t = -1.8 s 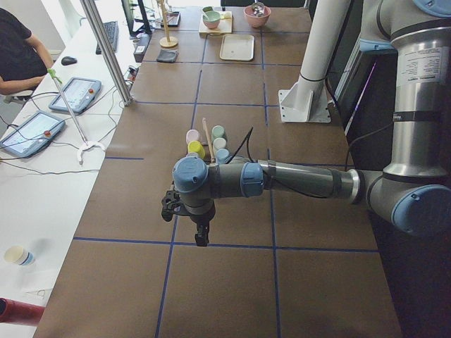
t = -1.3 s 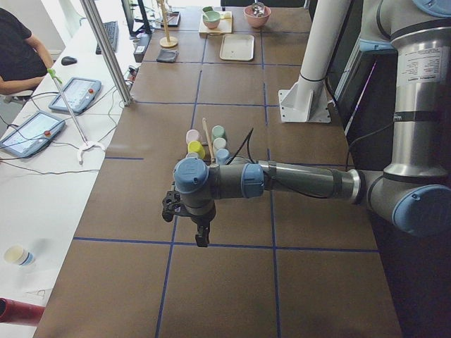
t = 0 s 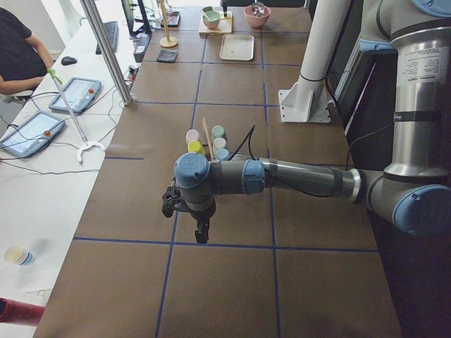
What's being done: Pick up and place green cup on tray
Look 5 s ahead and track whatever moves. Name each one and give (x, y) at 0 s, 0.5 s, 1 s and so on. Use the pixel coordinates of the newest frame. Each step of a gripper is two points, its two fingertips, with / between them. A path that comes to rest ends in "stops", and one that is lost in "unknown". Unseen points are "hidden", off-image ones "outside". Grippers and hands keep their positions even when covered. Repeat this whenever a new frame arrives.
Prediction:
cream rectangular tray: (237, 47) (237, 47) (237, 47) (237, 47) (237, 47) (237, 47) (237, 47) (237, 48) (232, 54) (226, 61) (224, 78)
robot's right gripper: (227, 19)/(226, 14) (231, 29)/(231, 24) (237, 36)/(237, 31) (238, 39)/(239, 35) (239, 40)/(239, 36) (239, 40)/(240, 38) (241, 39)/(241, 38) (239, 38)/(239, 38) (232, 40)/(232, 40) (226, 53)/(226, 53) (226, 70)/(226, 70)

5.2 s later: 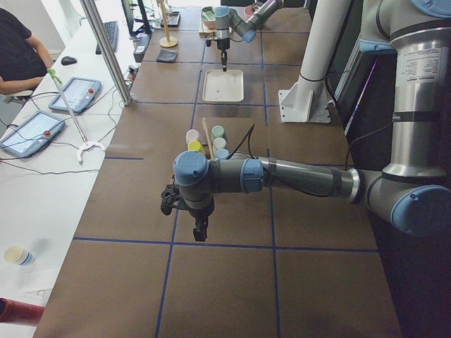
cream rectangular tray: (223, 85) (225, 96) (226, 100) (228, 103) stops
robot's left gripper: (204, 237)/(208, 211) (204, 237)/(208, 212) (204, 237)/(208, 212) (204, 237)/(208, 212) (201, 233)/(206, 208) (195, 202)/(205, 180) (190, 158)/(206, 143) (187, 127)/(205, 119) (195, 112)/(213, 109) (204, 105)/(222, 109) (212, 103)/(227, 115)
robot's right gripper: (226, 76)/(226, 76) (229, 84)/(230, 84) (232, 85)/(232, 84) (232, 86)/(233, 85) (229, 78)/(230, 74) (223, 56)/(225, 50) (225, 43)/(226, 37) (225, 37)/(225, 32) (224, 36)/(225, 30) (224, 33)/(224, 27) (224, 28)/(225, 22)

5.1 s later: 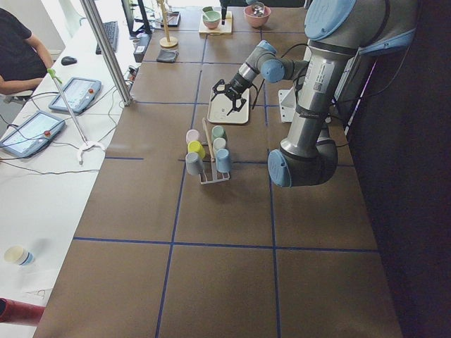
robot's left gripper: (212, 103)/(226, 116) (220, 110)/(232, 124) (221, 117)/(231, 130) (220, 122)/(230, 135) (219, 123)/(229, 136) (218, 127)/(228, 140) (216, 127)/(225, 140) (212, 126)/(221, 139) (212, 129)/(221, 142) stops

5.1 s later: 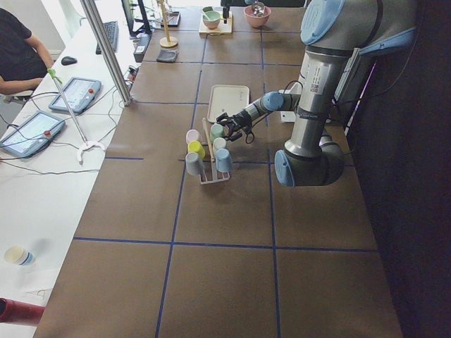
green cup: (217, 133) (218, 127) (218, 120) (218, 114) (221, 101) (225, 87) (226, 80) (225, 84) (224, 86) (222, 88) (222, 90)
robot's left gripper: (211, 130)/(219, 142) (211, 128)/(218, 138) (212, 123)/(218, 134) (213, 108)/(220, 120) (219, 91)/(226, 102) (221, 78)/(230, 86) (221, 79)/(228, 82) (219, 87)/(227, 84) (218, 88)/(225, 83) (218, 91)/(224, 86) (217, 94)/(223, 89)
robot's right gripper: (226, 26)/(228, 21) (226, 26)/(228, 21) (226, 26)/(228, 21) (226, 26)/(228, 21) (225, 26)/(227, 21) (225, 26)/(227, 20) (225, 26)/(227, 20) (225, 26)/(227, 20) (225, 25)/(226, 20) (222, 20)/(224, 14) (221, 17)/(223, 12)

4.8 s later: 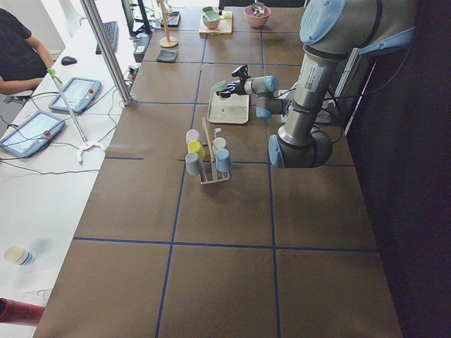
green cup: (221, 89) (223, 91) (225, 93) (227, 94) stops
robot's left gripper: (217, 94)/(223, 88) (219, 94)/(225, 88) (221, 97)/(227, 90) (223, 100)/(230, 93) (225, 100)/(232, 93) (225, 95)/(233, 87) (224, 78)/(234, 71) (211, 73)/(220, 67) (193, 78)/(202, 72) (178, 96)/(188, 88) (167, 135)/(176, 124)

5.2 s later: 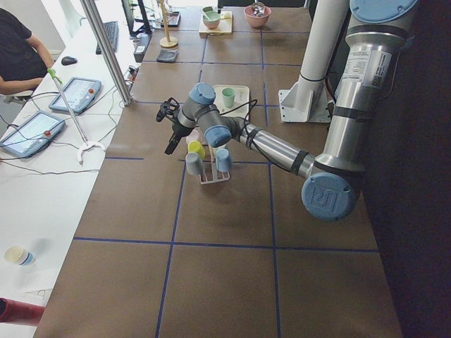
robot's left gripper: (167, 152)/(174, 137) (175, 182)/(179, 162) (178, 209)/(187, 187) (194, 223)/(200, 200) (200, 225)/(204, 201) (202, 227)/(206, 203) (202, 232)/(206, 208) (202, 237)/(206, 213) (200, 235)/(205, 211) stops
robot's right gripper: (220, 16)/(223, 11) (221, 15)/(223, 10) (222, 11)/(223, 6) (224, 6)/outside (230, 5)/outside (231, 4)/outside (231, 5)/outside stops

